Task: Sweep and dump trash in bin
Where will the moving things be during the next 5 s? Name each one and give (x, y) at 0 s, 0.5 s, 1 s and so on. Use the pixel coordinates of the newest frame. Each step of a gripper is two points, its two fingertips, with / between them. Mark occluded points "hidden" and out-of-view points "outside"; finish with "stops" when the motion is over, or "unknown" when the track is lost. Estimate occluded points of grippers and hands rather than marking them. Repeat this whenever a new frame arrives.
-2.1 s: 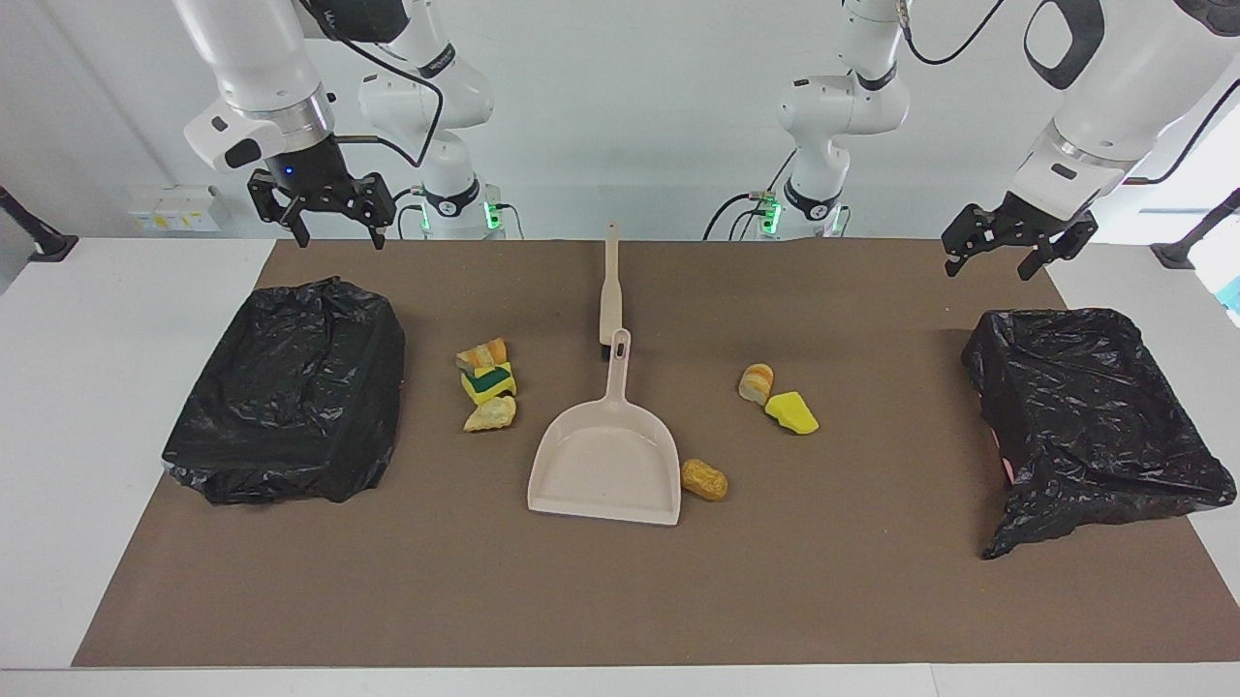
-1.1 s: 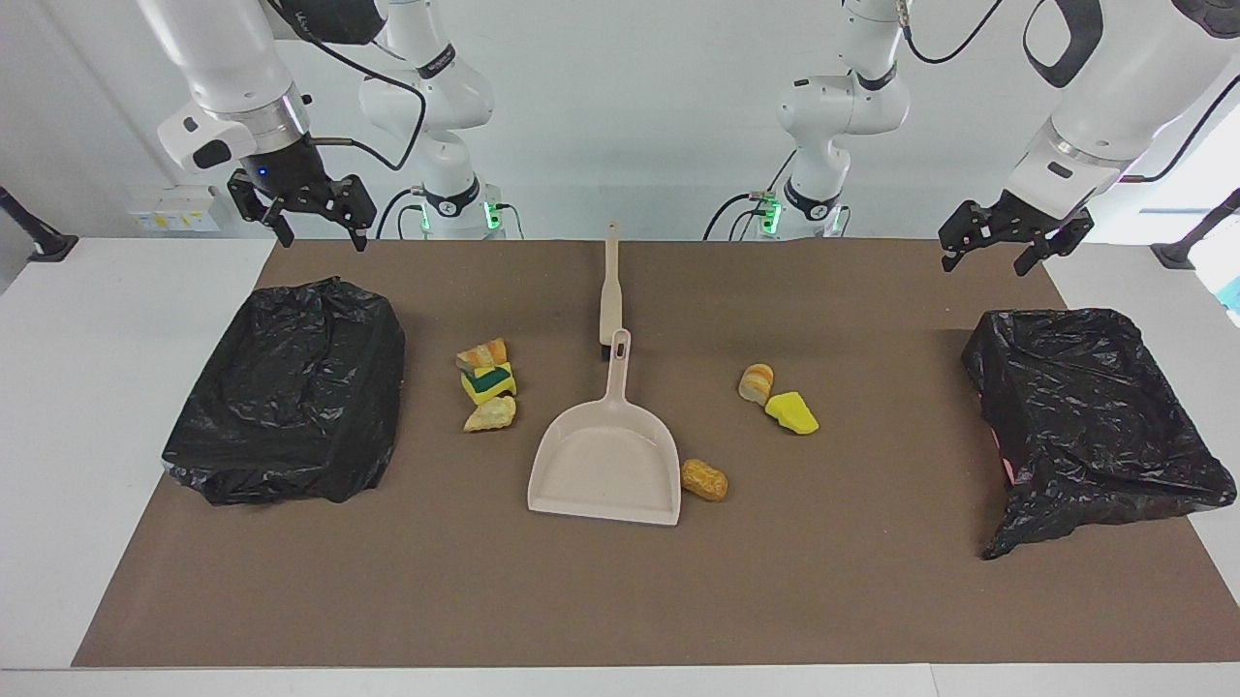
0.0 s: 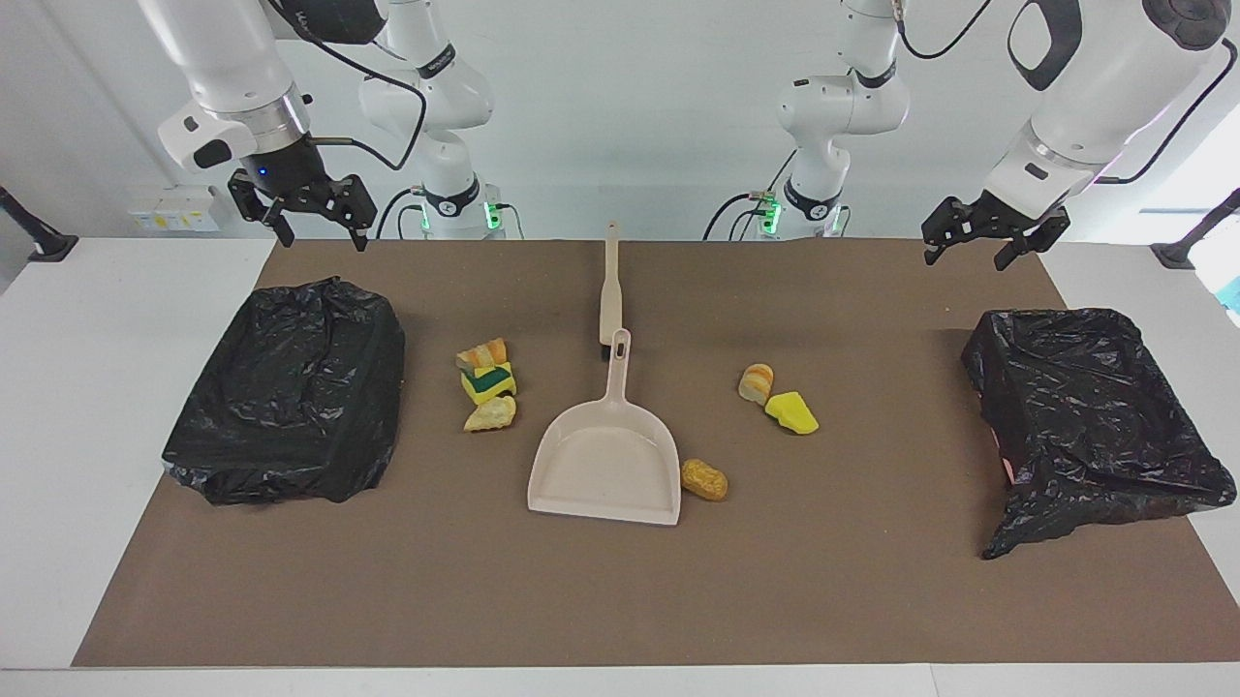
beige hand brush: (610, 300) (610, 300) (610, 300) (610, 300) (610, 300) (610, 300) (611, 300) (617, 300) (629, 304) (685, 322) (764, 360)
robot's left gripper: (932, 260)/(997, 264) (847, 283)/(910, 292) (742, 287)/(801, 294) (647, 281)/(699, 284) (596, 272)/(644, 274) (585, 262)/(630, 262) (596, 267)/(621, 266) (607, 269)/(619, 268) (615, 271)/(627, 270) (662, 280)/(675, 277) (741, 318)/(755, 314)
robot's right gripper: (292, 242)/(360, 246) (292, 242)/(360, 246) (293, 243)/(361, 247) (295, 241)/(362, 245) (295, 240)/(362, 245) (295, 240)/(362, 244) (295, 239)/(362, 244) (295, 239)/(363, 243) (296, 239)/(363, 243) (296, 239)/(363, 243) (371, 291)/(436, 295)

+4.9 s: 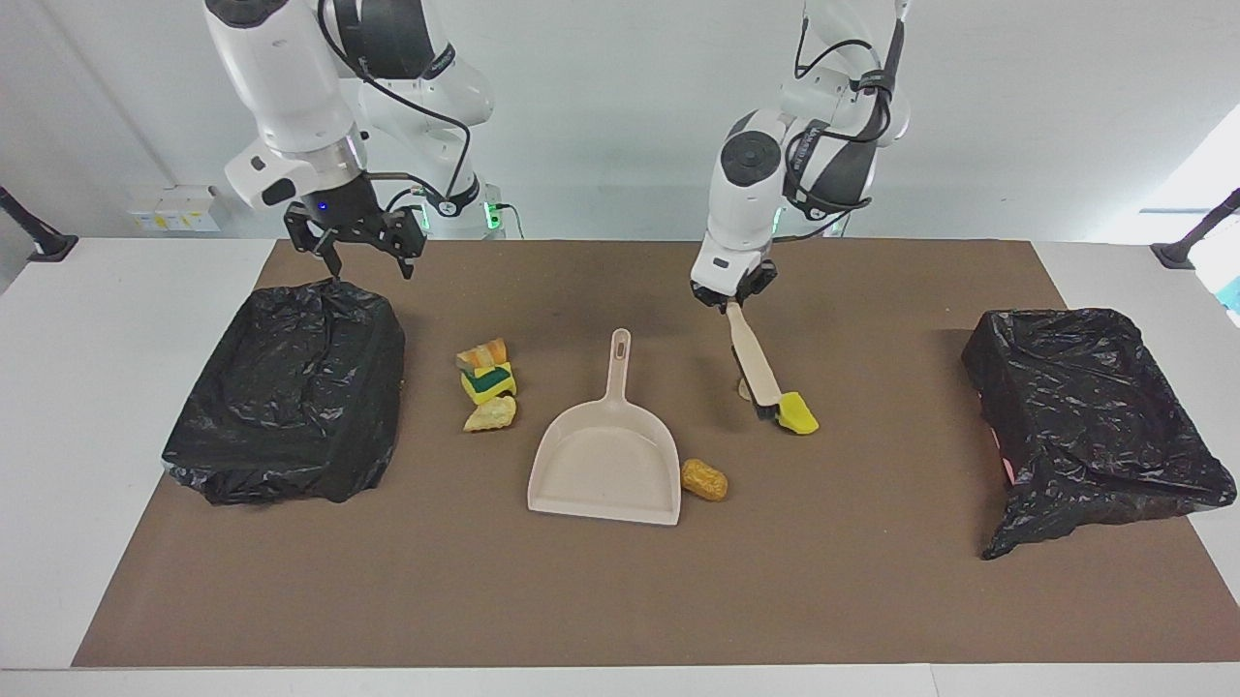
beige dustpan: (606, 451) (606, 451) (606, 451) (606, 451) (606, 451) (597, 451) (576, 451) (563, 443) (594, 425) (616, 417) (623, 418)
beige hand brush: (750, 352) (818, 387) (839, 396) (842, 402) (841, 403) (841, 403) (841, 403) (839, 401) (835, 399) (810, 376) (783, 356)
robot's left gripper: (723, 310)/(736, 307) (789, 338)/(803, 335) (818, 353)/(832, 351) (817, 359)/(831, 357) (815, 358)/(829, 357) (815, 358)/(829, 356) (815, 358)/(829, 356) (814, 357)/(828, 355) (812, 356)/(826, 354) (780, 339)/(792, 335) (750, 324)/(761, 318)
robot's right gripper: (341, 271)/(407, 274) (481, 350)/(541, 356) (578, 369)/(632, 376) (587, 372)/(638, 378) (596, 369)/(643, 374) (607, 374)/(625, 376) (537, 368)/(556, 364) (478, 393)/(490, 379) (506, 413)/(511, 397) (535, 403)/(539, 387) (540, 400)/(546, 384)

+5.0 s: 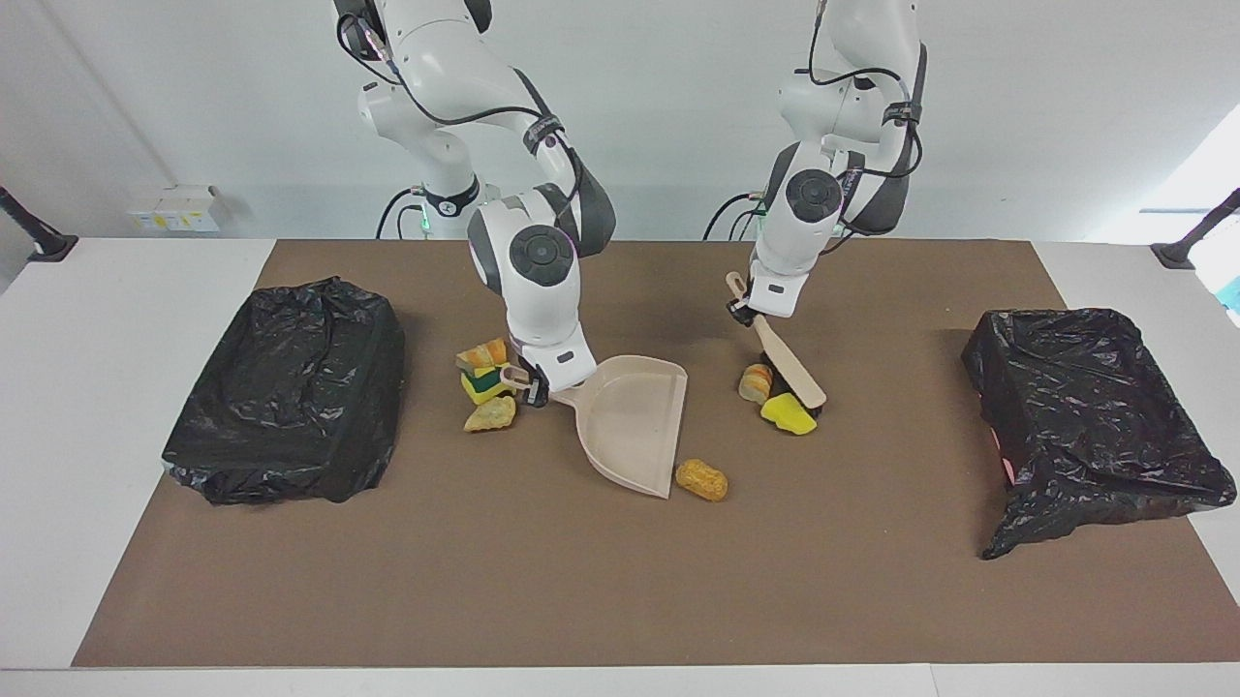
beige hand brush: (781, 354) (742, 363) (688, 364) (657, 358) (712, 383) (741, 414) (718, 415) (680, 397) (690, 396) (707, 383) (705, 371)
golden-brown bread roll: (703, 478) (703, 478) (703, 478) (703, 478) (703, 478) (702, 478) (676, 471) (641, 466) (637, 470) (624, 474) (620, 476)
tan bread piece: (756, 381) (724, 395) (699, 408) (697, 410) (696, 392) (697, 395) (689, 390) (662, 381) (656, 381) (651, 387) (647, 387)
bright yellow sponge piece: (787, 412) (748, 428) (692, 438) (650, 434) (694, 454) (709, 448) (690, 432) (655, 416) (653, 422) (662, 447) (646, 447)
robot's left gripper: (747, 324)/(758, 319) (709, 336)/(720, 331) (656, 330)/(668, 327) (636, 309)/(649, 309) (702, 339)/(716, 339) (734, 375)/(748, 376) (717, 372)/(731, 373) (668, 349)/(682, 352) (689, 351)/(703, 353) (687, 333)/(702, 333) (683, 323)/(697, 323)

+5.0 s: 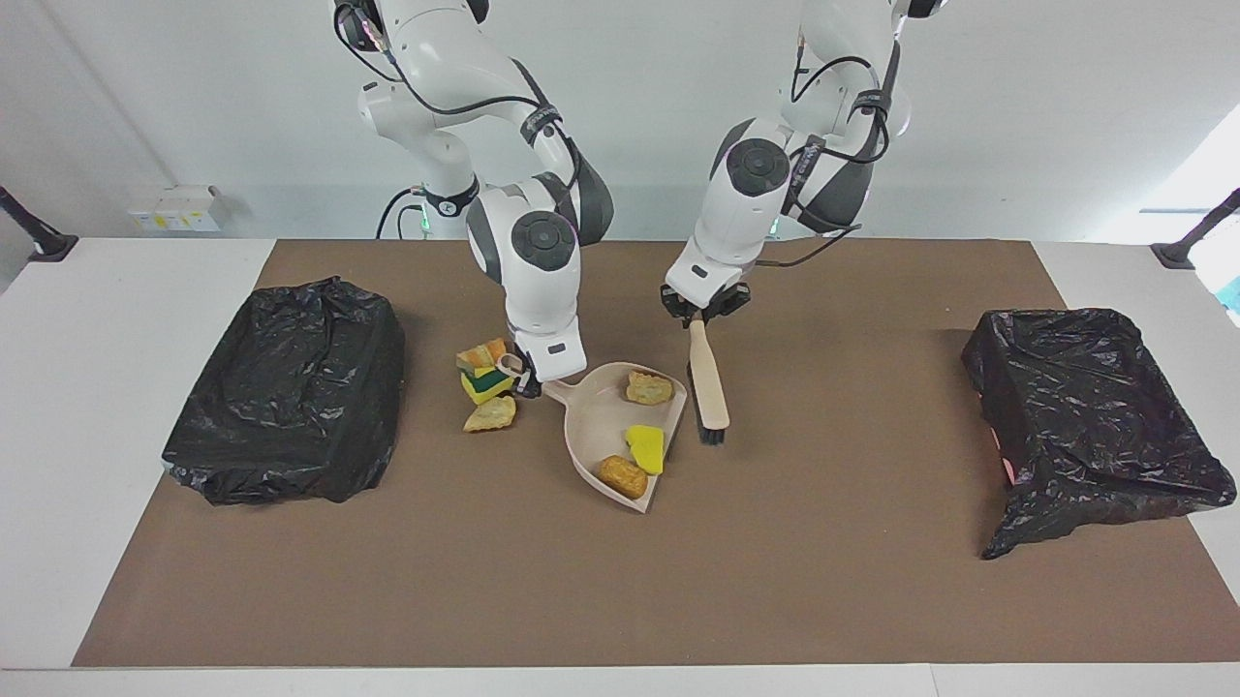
beige dustpan: (616, 426) (575, 430) (427, 407) (281, 366) (236, 337) (244, 339) (241, 337) (233, 337) (245, 320) stops
beige hand brush: (705, 370) (728, 366) (689, 326) (678, 315) stops
golden-brown bread roll: (620, 476) (571, 481) (411, 460) (262, 412) (237, 383) (289, 394) (310, 411) (308, 412) (294, 422) stops
tan bread piece: (647, 387) (610, 392) (482, 370) (340, 330) (297, 304) (301, 305) (297, 301) (351, 332) stops
bright yellow sponge piece: (645, 447) (601, 452) (451, 433) (302, 383) (263, 352) (281, 352) (281, 349) (276, 350) (286, 334) (293, 333) (302, 345)
robot's left gripper: (687, 325)/(701, 325) (706, 320)/(720, 317) (665, 285)/(678, 283) (656, 282)/(674, 280) (672, 310)/(719, 306) (742, 343)/(795, 340) (846, 328)/(904, 330) (908, 306)/(969, 309) (917, 288)/(981, 292) (918, 288)/(981, 292) (927, 288)/(993, 291)
robot's right gripper: (535, 392)/(543, 378) (494, 392)/(505, 378) (350, 361)/(368, 347) (175, 308)/(194, 295) (133, 286)/(149, 272) (135, 294)/(148, 278) (136, 289)/(147, 272) (137, 283)/(148, 266) (162, 254)/(173, 237) (176, 247)/(187, 230) (188, 250)/(197, 232)

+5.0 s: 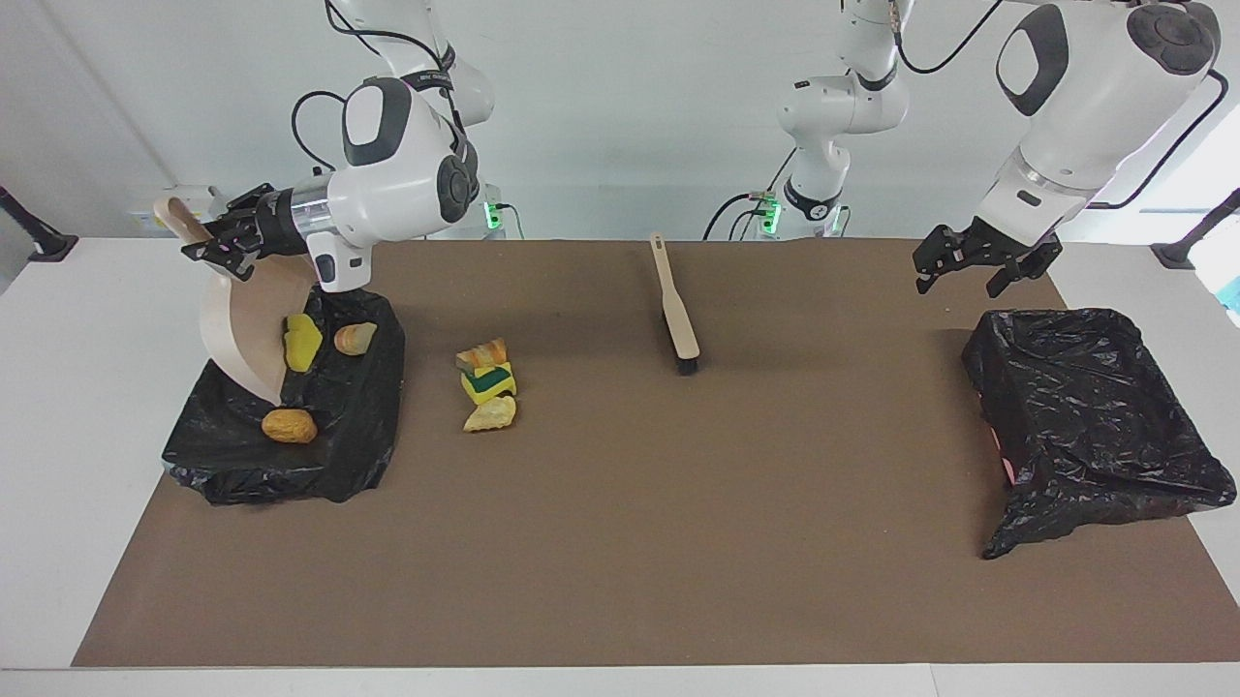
beige dustpan: (248, 312) (252, 306) (296, 285) (398, 337) (528, 399) (632, 442) (669, 472) (678, 478) stops
bright yellow sponge piece: (302, 343) (302, 368) (294, 381) stops
robot's left gripper: (925, 288)/(991, 291) (930, 287)/(997, 291) (930, 287)/(998, 291) (931, 287)/(998, 291) (931, 287)/(998, 291) (931, 287)/(998, 291) (931, 286)/(999, 290) (931, 286)/(998, 290) (929, 286)/(997, 290) (912, 295)/(979, 302) (834, 334)/(899, 343)
robot's right gripper: (188, 251)/(198, 233) (194, 238)/(203, 220) (215, 196)/(232, 185) (372, 237)/(394, 234) (517, 311)/(538, 312) (616, 354)/(636, 353) (657, 387)/(676, 387) (662, 396)/(683, 396) (644, 387)/(697, 384) (624, 280)/(678, 270) (628, 251)/(676, 239)

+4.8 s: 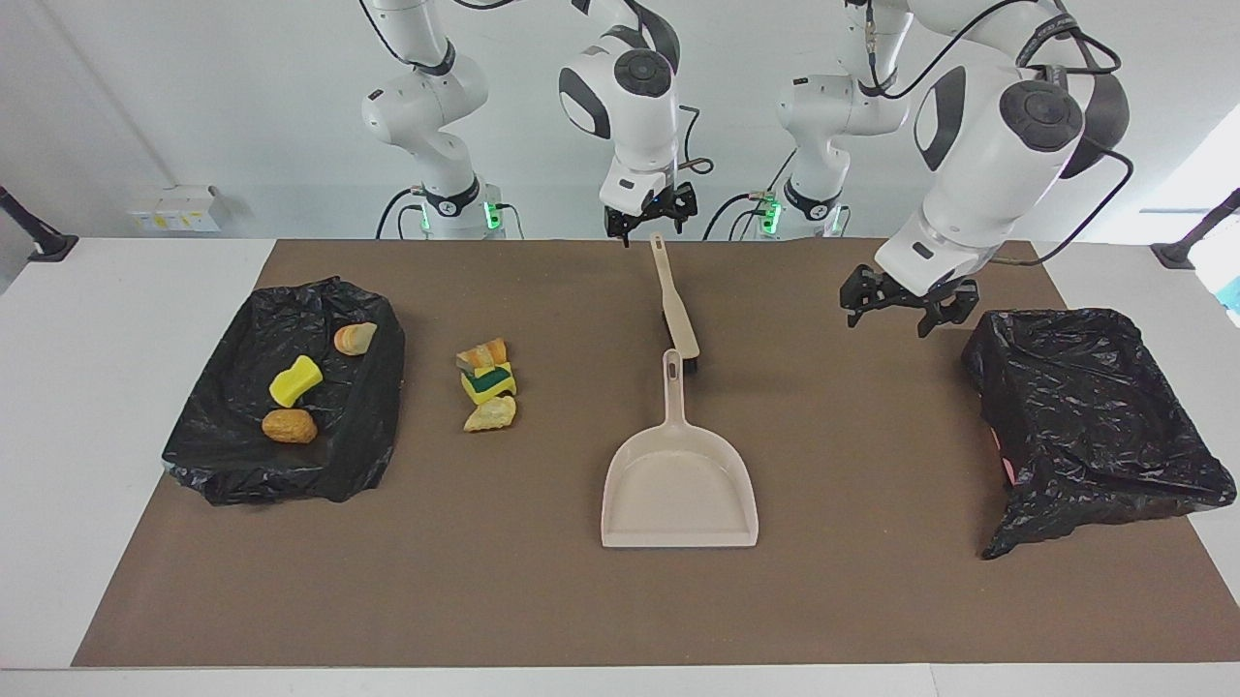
beige dustpan: (678, 478) (678, 478) (678, 478) (678, 478) (678, 478) (680, 481) (683, 485) (682, 486) (677, 494) (679, 476) (673, 426)
beige hand brush: (676, 312) (676, 312) (676, 312) (680, 309) (646, 302) (564, 324) (481, 352) (440, 372) (453, 377) (485, 376) (453, 362)
yellow-green sponge piece: (492, 379) (492, 379) (492, 379) (492, 379) (492, 379) (492, 379) (492, 379) (492, 379) (499, 382) (522, 386) (532, 386)
pale yellow bread piece: (490, 414) (490, 414) (490, 414) (490, 414) (490, 414) (490, 414) (490, 414) (490, 414) (492, 414) (512, 416) (518, 414)
robot's left gripper: (855, 322)/(920, 331) (788, 344)/(851, 349) (694, 372)/(752, 377) (643, 381)/(697, 385) (644, 388)/(691, 391) (661, 392)/(678, 393) (666, 397)/(684, 397) (659, 398)/(689, 398) (665, 400)/(683, 400) (716, 391)/(733, 399) (749, 359)/(759, 374)
robot's right gripper: (628, 244)/(676, 231) (638, 271)/(684, 258) (646, 274)/(685, 262) (656, 273)/(669, 270) (630, 262)/(643, 258) (555, 269)/(569, 266) (459, 301)/(474, 299) (426, 321)/(442, 321) (460, 325)/(474, 326) (487, 324)/(502, 324) (447, 314)/(462, 315)

